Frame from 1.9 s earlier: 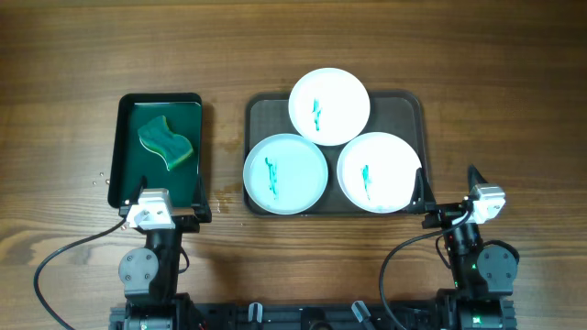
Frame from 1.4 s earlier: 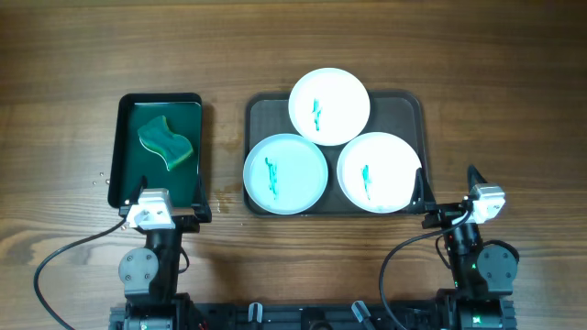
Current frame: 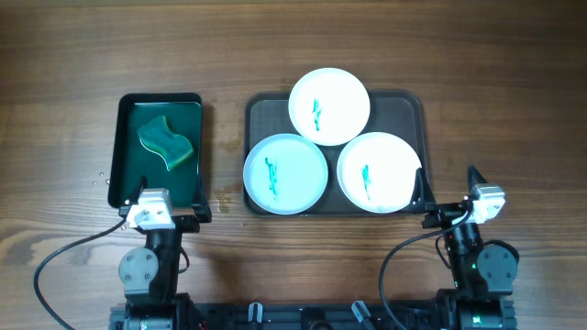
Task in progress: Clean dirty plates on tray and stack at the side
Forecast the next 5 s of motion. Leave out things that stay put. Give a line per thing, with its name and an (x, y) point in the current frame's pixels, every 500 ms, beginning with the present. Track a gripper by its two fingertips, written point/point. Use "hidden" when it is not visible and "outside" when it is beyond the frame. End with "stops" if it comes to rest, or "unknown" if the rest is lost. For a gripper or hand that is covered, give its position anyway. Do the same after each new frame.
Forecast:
robot's left gripper: (146, 177)/(195, 175) (146, 177)/(195, 175) (146, 177)/(195, 175) (145, 177)/(195, 175) (143, 177)/(193, 175) (122, 180)/(180, 178) (143, 171)/(196, 167) (164, 157)/(211, 149) (134, 158)/(182, 138) (131, 158)/(179, 138) (134, 152)/(180, 133)
robot's right gripper: (420, 170)/(468, 167) (420, 170)/(468, 167) (420, 170)/(468, 167) (420, 170)/(468, 167) (411, 173)/(457, 164) (403, 171)/(448, 152) (386, 139)/(422, 139) (336, 155)/(366, 154) (315, 170)/(333, 170) (317, 167)/(325, 168) (320, 168)/(320, 168)

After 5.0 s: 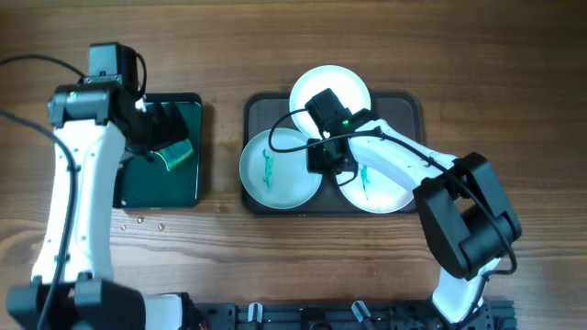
green sponge: (165, 143) (165, 143) (166, 144) (166, 148) (214, 140) (264, 171) (262, 178) (283, 182) (271, 174) (284, 173) (295, 178)
robot's left gripper: (134, 152)/(180, 133) (144, 142)/(164, 125) (164, 149)/(176, 140) (169, 154)/(169, 154) (213, 128)/(213, 128) (265, 162)/(266, 162) (258, 168)/(258, 168) (294, 174)/(294, 174) (268, 163)/(268, 163) (300, 168)/(300, 168) (268, 163)/(268, 163)

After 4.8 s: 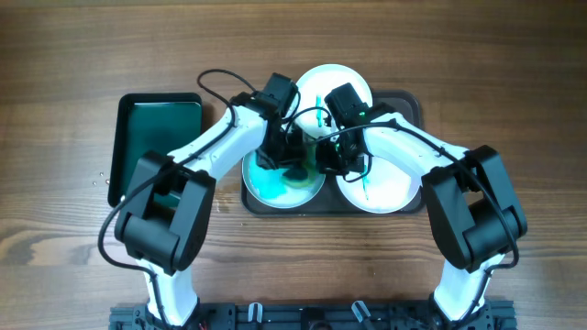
green sponge: (297, 174) (292, 183) (284, 180) (288, 182) (285, 184) (237, 159) (191, 137) stops
light blue plate: (283, 169) (283, 169) (283, 169) (283, 169) (283, 169) (284, 170) (287, 166) (290, 147) (290, 139) (287, 138) (301, 132)
robot's left gripper: (295, 164)/(295, 164) (260, 176)/(260, 176) (297, 169)/(297, 169) (257, 177)/(257, 177) (299, 164)/(299, 164) (234, 149)/(234, 149) (178, 123)/(178, 123) stops
robot's right gripper: (323, 172)/(323, 172) (323, 172)/(323, 172) (323, 172)/(323, 172) (323, 172)/(323, 172) (323, 172)/(323, 172) (323, 172)/(323, 172) (330, 172)/(331, 172) (346, 157)/(346, 157) (327, 131)/(328, 131) (320, 126)/(321, 126) (333, 142)/(333, 142)

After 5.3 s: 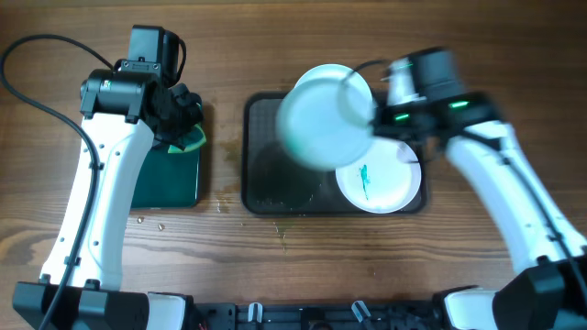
green sponge: (187, 138) (187, 138) (187, 138) (187, 138) (187, 138) (187, 138) (187, 138) (187, 140) (198, 146) (212, 153) (245, 164)
light blue plate: (326, 124) (487, 108) (482, 138) stops
white plate: (378, 172) (378, 172) (378, 172) (378, 172) (378, 172) (378, 172) (375, 172) (357, 173) (330, 173) (301, 172) (290, 172)
robot's left gripper: (178, 124)/(178, 124) (178, 124)/(178, 124) (178, 124)/(179, 124) (178, 123)/(179, 123) (179, 123)/(179, 123) (179, 123)/(179, 123) (178, 124)/(179, 124) (178, 125)/(179, 125) (181, 128)/(181, 128) (194, 142)/(195, 142) (248, 154)/(248, 154)
robot's right gripper: (380, 123)/(381, 123) (523, 143)/(523, 144) (506, 162)/(513, 173) (480, 150)/(489, 159) (421, 159)/(434, 162) (413, 179)/(425, 181) (410, 173)/(417, 174) (402, 177)/(402, 177) (341, 189)/(341, 189) (328, 185)/(330, 186) (328, 185)/(328, 185)

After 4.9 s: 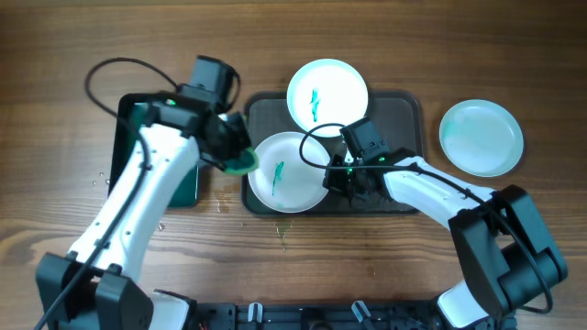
green sponge: (240, 161) (262, 176) (280, 185) (285, 185) (286, 185) (295, 184) (285, 185) (285, 187) (285, 190) (300, 195) (249, 162)
robot's left gripper: (237, 149)/(237, 149) (274, 172)/(274, 172) (290, 182)/(290, 182) (275, 176)/(275, 176) (283, 179)/(283, 179) (299, 174)/(299, 174) (284, 178)/(284, 178) (301, 174)/(301, 174) (286, 183)/(286, 183) (300, 188)/(300, 188) (246, 151)/(246, 151)

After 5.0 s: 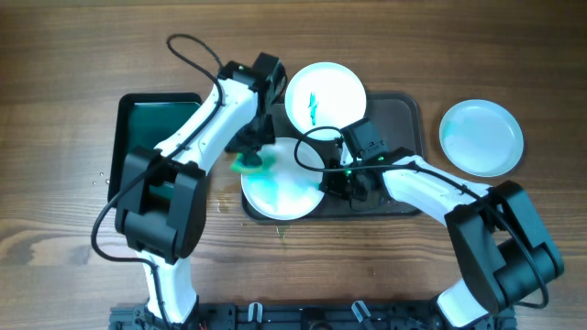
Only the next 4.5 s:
green sponge: (249, 162) (201, 140) (190, 136) stops
white plate: (283, 179) (297, 180) (325, 158) (347, 140) (356, 136) (365, 133) (478, 117) (487, 132) (482, 137) (482, 137)
robot's left gripper: (246, 151)/(246, 151) (198, 121)/(198, 121) (184, 120)/(184, 120) stops
robot's right gripper: (322, 189)/(322, 189) (335, 187)/(336, 187) (379, 161)/(379, 161) (388, 130)/(389, 130) (382, 122)/(383, 122) (400, 138)/(401, 138) (529, 136)/(529, 137) (519, 156)/(523, 162) (482, 85)/(497, 100) (355, 106)/(371, 109)

